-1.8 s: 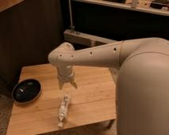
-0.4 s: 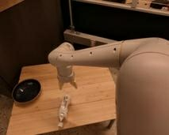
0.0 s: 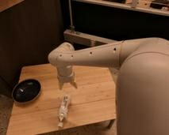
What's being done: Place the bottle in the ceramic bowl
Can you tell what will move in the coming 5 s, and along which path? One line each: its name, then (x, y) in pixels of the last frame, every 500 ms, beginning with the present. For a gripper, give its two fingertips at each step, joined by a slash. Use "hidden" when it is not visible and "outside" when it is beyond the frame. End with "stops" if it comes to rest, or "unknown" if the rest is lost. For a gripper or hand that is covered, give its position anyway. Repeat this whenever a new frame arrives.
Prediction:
robot's right gripper: (60, 88)/(76, 87) (61, 88)/(77, 87) (60, 90)/(76, 90) (60, 93)/(75, 94) (59, 96)/(74, 96) (58, 99)/(73, 99) (58, 102)/(73, 102) (57, 102)/(72, 103) (55, 103)/(70, 103) (56, 104)/(71, 104) (61, 101)/(71, 102)

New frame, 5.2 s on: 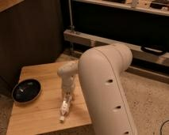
clear plastic bottle with white cap: (66, 106) (67, 92) (68, 78) (63, 75) (59, 73) (55, 73) (48, 74) (43, 75) (41, 76) (39, 76) (35, 76)
robot's right gripper: (65, 97)/(71, 98) (68, 86)/(69, 86) (70, 72)/(71, 72) (64, 68)/(65, 68) (61, 65)/(62, 65) (56, 66)/(57, 66) (50, 66)/(51, 66) (46, 66)/(47, 66) (43, 67)/(44, 67) (43, 67)/(44, 67) (38, 66)/(39, 66)

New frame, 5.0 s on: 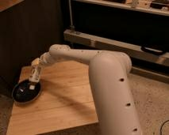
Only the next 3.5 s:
clear plastic bottle with white cap: (35, 76) (31, 77) (29, 81) (26, 84) (27, 85) (28, 85) stops
robot's right gripper: (38, 66)/(39, 66) (32, 67)/(36, 68) (23, 70)/(37, 71) (18, 73)/(36, 75) (18, 74)/(35, 77) stops

